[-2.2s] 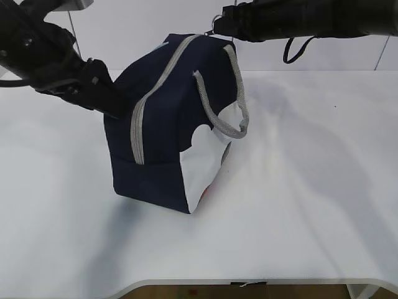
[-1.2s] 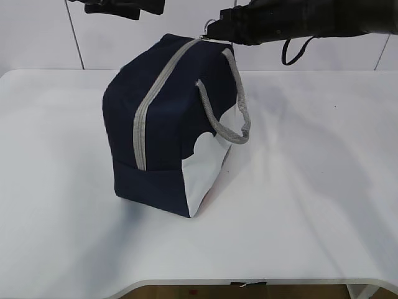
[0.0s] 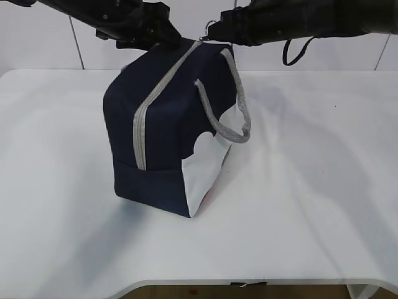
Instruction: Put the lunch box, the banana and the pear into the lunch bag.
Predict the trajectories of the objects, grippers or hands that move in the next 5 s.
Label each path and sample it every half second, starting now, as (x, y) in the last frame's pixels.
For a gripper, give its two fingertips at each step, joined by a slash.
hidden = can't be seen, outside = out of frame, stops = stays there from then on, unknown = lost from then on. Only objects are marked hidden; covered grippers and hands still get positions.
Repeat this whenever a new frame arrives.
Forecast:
navy and white lunch bag: (172, 125) (172, 124) (178, 123) (174, 107) (162, 95) (151, 83) (149, 77) (160, 90) (165, 100) (160, 102) (154, 102)
robot's left gripper: (158, 45)/(176, 41) (170, 43)/(175, 42) (178, 39)/(181, 38) (176, 21)/(177, 21) outside outside outside outside (178, 15)/(179, 14) (169, 23)/(190, 15) (97, 18)/(123, 17)
robot's right gripper: (215, 34)/(215, 34) (215, 34)/(215, 34) (219, 21)/(219, 21) (224, 18)/(224, 18) (221, 32)/(222, 32) (214, 37)/(214, 37) (215, 29)/(218, 31) outside outside (247, 14)/(269, 12) (277, 21)/(305, 23)

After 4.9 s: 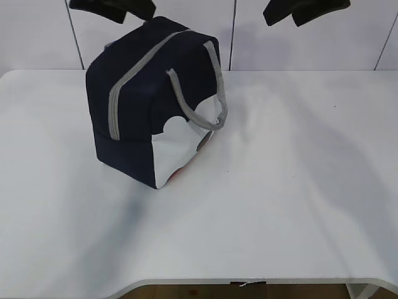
robot's left gripper: (122, 16)/(147, 13) (30, 3)/(57, 5) outside outside stops
robot's right gripper: (271, 20)/(297, 21) (275, 0)/(310, 1) (325, 5)/(368, 4) outside outside stops

